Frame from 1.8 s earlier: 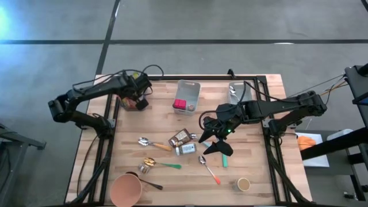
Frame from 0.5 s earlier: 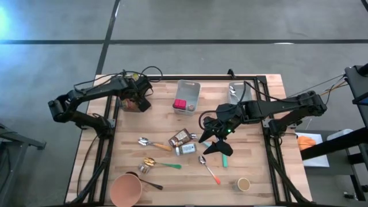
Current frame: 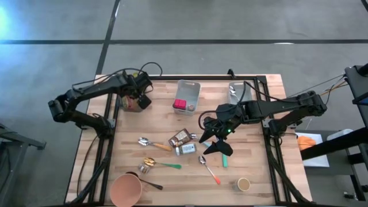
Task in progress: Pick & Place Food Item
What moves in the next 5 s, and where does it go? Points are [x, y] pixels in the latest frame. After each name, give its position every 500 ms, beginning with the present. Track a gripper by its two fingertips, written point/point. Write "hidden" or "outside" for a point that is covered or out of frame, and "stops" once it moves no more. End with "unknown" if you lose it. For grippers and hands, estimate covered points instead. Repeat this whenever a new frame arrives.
orange-handled spoon: [155, 144] [155, 144] [155, 144] [155, 144] [155, 144] [155, 144] [156, 144] [161, 145] [168, 141] [174, 135] [175, 135]
robot's left gripper: [135, 91]/[142, 99] [147, 106]/[152, 114] [161, 132]/[160, 144] [154, 141]/[154, 152] [156, 141]/[156, 149] [154, 142]/[154, 150] [156, 145]/[155, 150] [157, 148]/[158, 149] [167, 143]/[168, 144] [177, 134]/[177, 134] [179, 135]/[179, 135]
robot's right gripper: [204, 154]/[200, 143] [204, 153]/[200, 142] [203, 152]/[199, 141] [203, 152]/[199, 141] [202, 152]/[199, 141] [202, 151]/[198, 140] [202, 151]/[198, 140] [202, 151]/[198, 140] [198, 142]/[194, 128] [199, 136]/[194, 123] [195, 134]/[189, 122]

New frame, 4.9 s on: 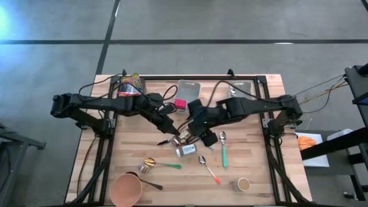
orange-handled spoon: [175, 135] [175, 135] [175, 135] [175, 134] [183, 117] [193, 97] [219, 84] [229, 89] [237, 94] [237, 99] [237, 100]
robot's left gripper: [179, 134]/[179, 134] [178, 135]/[179, 135] [179, 135]/[180, 135] [180, 135]/[180, 135] [184, 128]/[184, 130] [171, 109]/[167, 114] [169, 107]/[166, 112] stops
robot's right gripper: [193, 133]/[187, 120] [191, 134]/[185, 123] [190, 133]/[186, 126] [188, 130]/[188, 129] [189, 134]/[189, 134] [199, 116]/[199, 115] [221, 91]/[222, 91] [234, 99]/[235, 99] [240, 105]/[241, 105] [242, 107]/[243, 107] [242, 108]/[243, 107]

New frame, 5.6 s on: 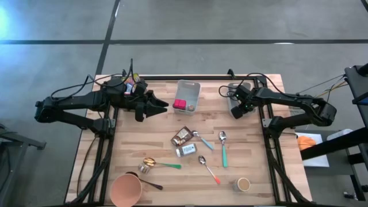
teal-handled spoon: [224, 149] [224, 149] [224, 149] [224, 149] [224, 149] [224, 149] [224, 149] [224, 149] [223, 149] [223, 149] [227, 131]
robot's left gripper: [169, 105]/[168, 110] [169, 105]/[168, 110] [169, 105]/[167, 110] [169, 107]/[168, 111] [168, 107]/[168, 111] [168, 107]/[168, 111] [167, 109]/[168, 113] [165, 113]/[166, 117] stops
robot's right gripper: [242, 110]/[244, 109] [241, 111]/[245, 108] [238, 108]/[243, 105] [239, 105]/[244, 102] [239, 110]/[245, 108] [232, 131]/[237, 129] [224, 145]/[231, 143] [220, 148]/[226, 146] [220, 149]/[223, 148] [222, 148]/[223, 148] [221, 132]/[222, 132]

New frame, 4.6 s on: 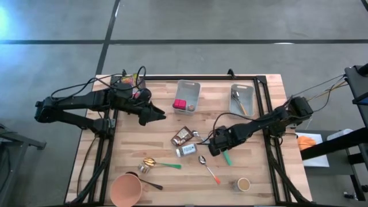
teal-handled spoon: [223, 149] [228, 126] [234, 112] [240, 99] [241, 99] [242, 103] [243, 105] stops
robot's right gripper: [221, 147]/[222, 147] [225, 125]/[226, 125] [238, 102]/[239, 102] [241, 94]/[242, 93] [239, 98]/[239, 98] [241, 104]/[241, 103] [243, 106]/[243, 106] [241, 107]/[243, 106] [239, 108]/[244, 106] [238, 108]/[245, 105] [231, 105]/[237, 101]

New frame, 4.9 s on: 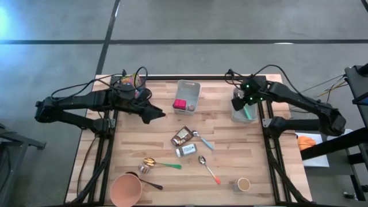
small light-blue-handled spoon: [203, 140] [203, 140] [203, 140] [203, 140] [203, 140] [204, 140] [210, 130] [222, 109] hidden [243, 101] [243, 103]
robot's right gripper: [234, 104]/[241, 101] [217, 115]/[222, 108] [205, 135]/[209, 127] [200, 143]/[203, 135] [201, 145]/[204, 138] [203, 141]/[203, 140] [208, 134]/[208, 133] [217, 111]/[218, 111] [235, 108]/[236, 107] [243, 104]/[244, 104] [243, 105]/[243, 105]

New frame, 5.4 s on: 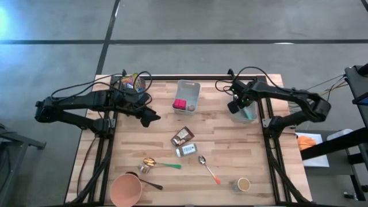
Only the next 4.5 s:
robot's right gripper: [240, 105]/[241, 104] [241, 107]/[242, 107] [240, 108]/[242, 107] [237, 107]/[243, 104] [233, 118]/[236, 113] [235, 139]/[237, 132] [237, 157]/[238, 150] [230, 162]/[230, 156] [223, 153]/[224, 146] [231, 164]/[235, 157]

